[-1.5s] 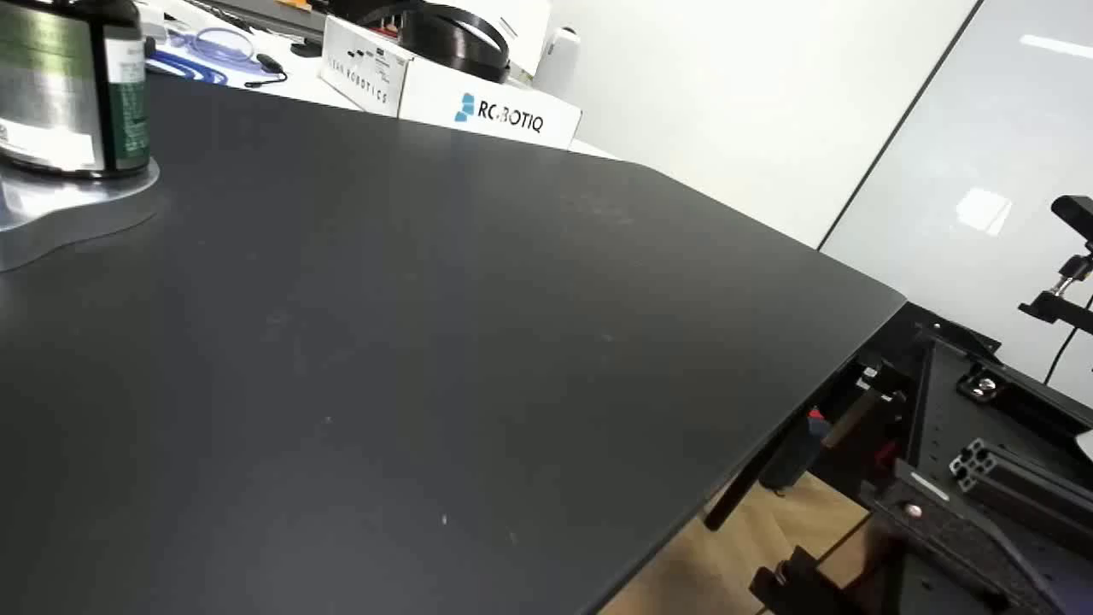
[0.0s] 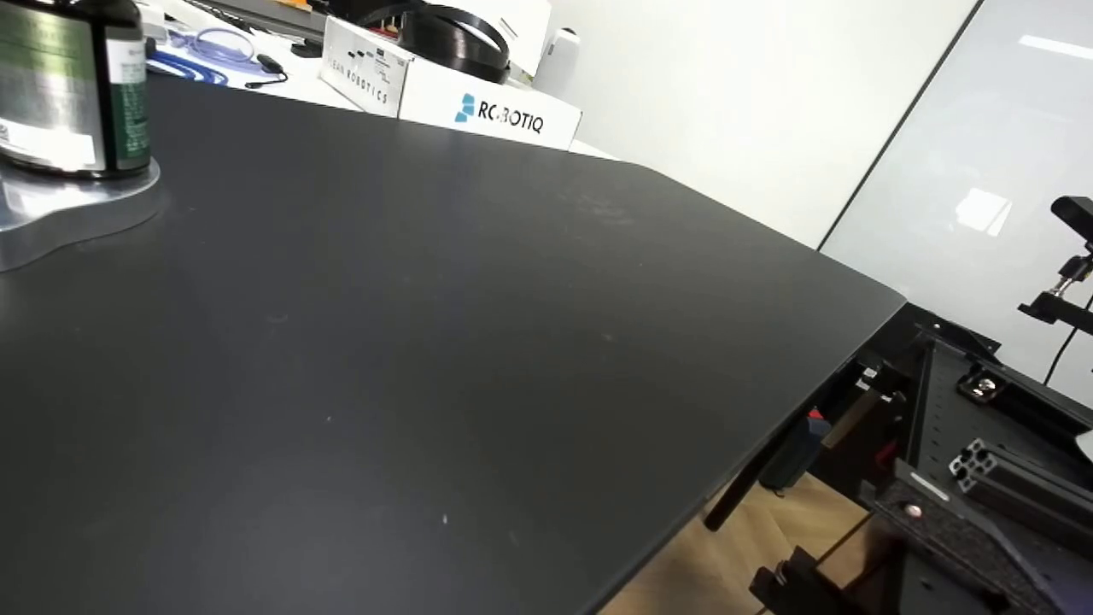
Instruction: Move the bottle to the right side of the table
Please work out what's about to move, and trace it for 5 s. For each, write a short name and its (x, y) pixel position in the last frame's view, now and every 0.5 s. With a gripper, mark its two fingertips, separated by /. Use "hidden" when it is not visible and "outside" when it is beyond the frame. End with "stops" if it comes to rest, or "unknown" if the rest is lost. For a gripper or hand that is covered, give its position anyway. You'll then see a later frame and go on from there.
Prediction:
dark green pill bottle: (68, 60) (68, 60) (68, 60) (68, 60) (68, 60) (68, 60) (67, 49) hidden hidden hidden (528, 94)

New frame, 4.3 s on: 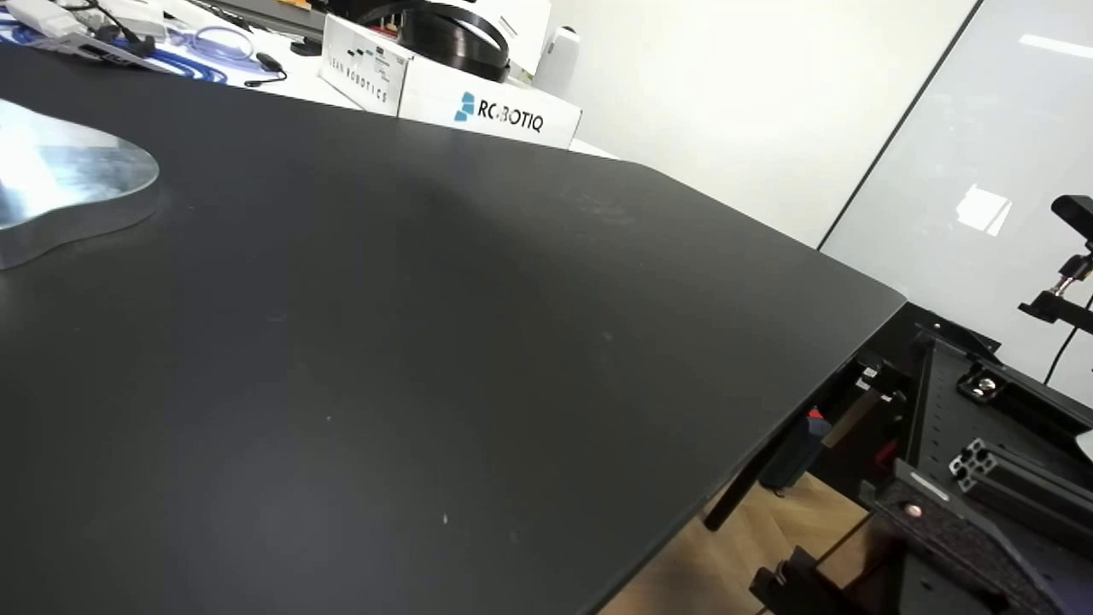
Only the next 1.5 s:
dark green pill bottle: hidden (529, 85) (524, 138) (523, 148)
black robot gripper: outside (521, 26)/(565, 44) (515, 83)/(558, 100) outside

